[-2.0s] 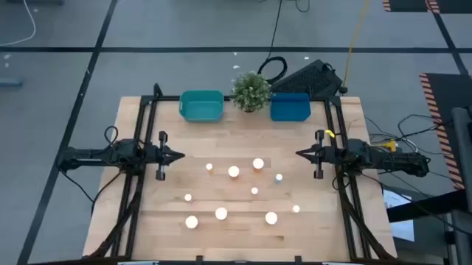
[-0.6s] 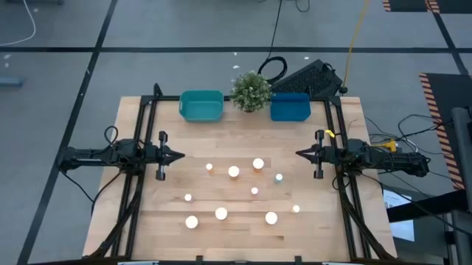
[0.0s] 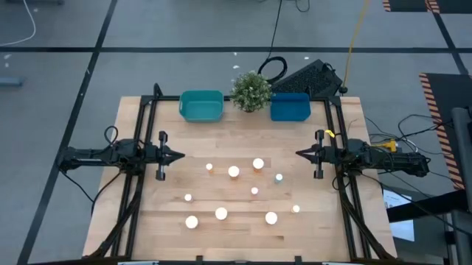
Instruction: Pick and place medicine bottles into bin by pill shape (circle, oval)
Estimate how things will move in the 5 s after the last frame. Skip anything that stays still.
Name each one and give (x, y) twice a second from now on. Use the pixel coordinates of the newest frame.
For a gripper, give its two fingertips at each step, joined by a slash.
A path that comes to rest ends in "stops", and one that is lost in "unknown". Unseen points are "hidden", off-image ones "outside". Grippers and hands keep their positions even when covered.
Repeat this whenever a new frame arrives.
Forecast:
robot's left gripper: (185, 156)/(185, 156) (185, 156)/(185, 156) (185, 156)/(185, 156) (185, 156)/(185, 156) (185, 156)/(185, 156) (185, 156)/(185, 156) (185, 156)/(185, 156) (186, 156)/(186, 156) (203, 161)/(203, 161) (207, 159)/(207, 162) (207, 158)/(207, 160)
robot's right gripper: (295, 153)/(295, 153) (295, 153)/(295, 153) (295, 153)/(295, 153) (300, 149)/(300, 149) (300, 141)/(300, 141) (291, 146)/(291, 146) (288, 157)/(288, 157) (283, 158)/(283, 158) (279, 163)/(279, 163) (276, 168)/(276, 168) (261, 167)/(262, 159)

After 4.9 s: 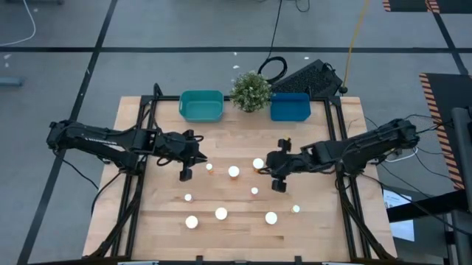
robot's right gripper: (264, 169)/(265, 163) (259, 164)/(260, 153) (256, 170)/(257, 155) (254, 170)/(255, 155) (254, 168)/(256, 154) (255, 167)/(257, 155) (256, 169)/(257, 157) (257, 166)/(258, 157) stops

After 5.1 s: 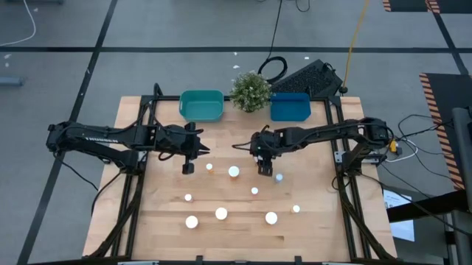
large amber pill bottle with white cap: (258, 159) (262, 137) (275, 115) (287, 99) (282, 100) (278, 101) stops
robot's right gripper: (258, 162)/(259, 153) (260, 142)/(262, 133) (273, 120)/(276, 112) (287, 98)/(292, 91) (280, 94)/(285, 87) (275, 100)/(280, 94) (274, 101)/(279, 95) (274, 102)/(280, 94) (274, 99)/(280, 91) (271, 114)/(277, 104) (270, 148)/(274, 135)

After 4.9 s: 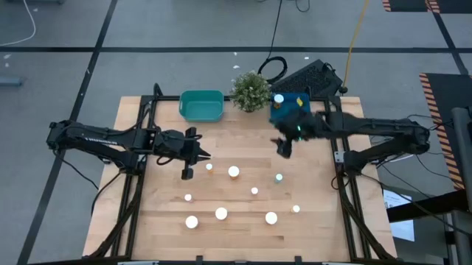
large amber pill bottle with white cap: (271, 219) (271, 219) (271, 219) (271, 219) (271, 219) hidden hidden hidden hidden hidden (282, 146)
robot's left gripper: (210, 156)/(210, 159) (208, 163)/(208, 166) (208, 177)/(208, 180) (207, 183)/(207, 185) stops
robot's right gripper: (271, 140)/(275, 129) (265, 159)/(267, 147) (260, 178)/(260, 164) (267, 212)/(265, 198) (271, 222)/(270, 207) (271, 224)/(270, 208) (270, 226)/(270, 210) (270, 224)/(269, 210) (271, 222)/(270, 211) (276, 203)/(275, 192) (281, 150)/(282, 140)

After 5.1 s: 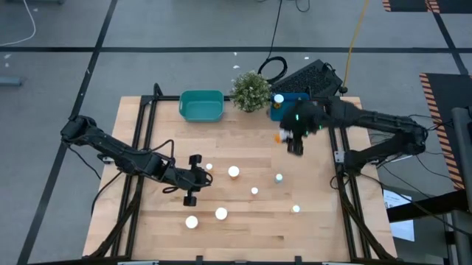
large amber pill bottle with white cap: (282, 136) (292, 107) (295, 95) (297, 97) (298, 99) (298, 100) (298, 102) (298, 102) hidden (298, 102) (298, 102)
robot's left gripper: (211, 182)/(211, 184) (213, 176)/(212, 179) (213, 174)/(213, 177) (213, 174)/(213, 177) (213, 174)/(213, 177) (213, 174)/(213, 177) (213, 174)/(213, 177) (213, 174)/(213, 177) (212, 179)/(212, 181) (211, 188)/(210, 196) (207, 196)/(207, 205)
robot's right gripper: (282, 141)/(284, 131) (290, 110)/(294, 102) (293, 98)/(298, 91) (297, 99)/(301, 93) (296, 98)/(301, 92) (294, 101)/(299, 96) (294, 103)/(300, 97) (294, 98)/(300, 90) (282, 112)/(288, 102) (279, 154)/(280, 143) (279, 165)/(279, 152)

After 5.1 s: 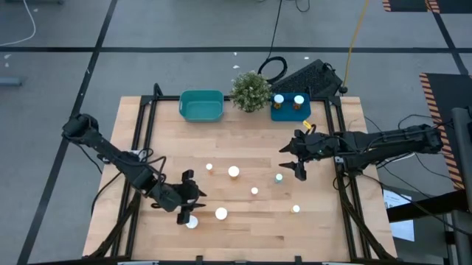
robot's left gripper: (206, 197)/(206, 206) (190, 196)/(190, 205) (188, 189)/(188, 203) (189, 192)/(189, 202) (189, 192)/(188, 201) (189, 191)/(189, 200) (189, 193)/(189, 199) (193, 187)/(192, 194) (204, 161)/(203, 168) (205, 116)/(205, 122) (192, 92)/(194, 98)

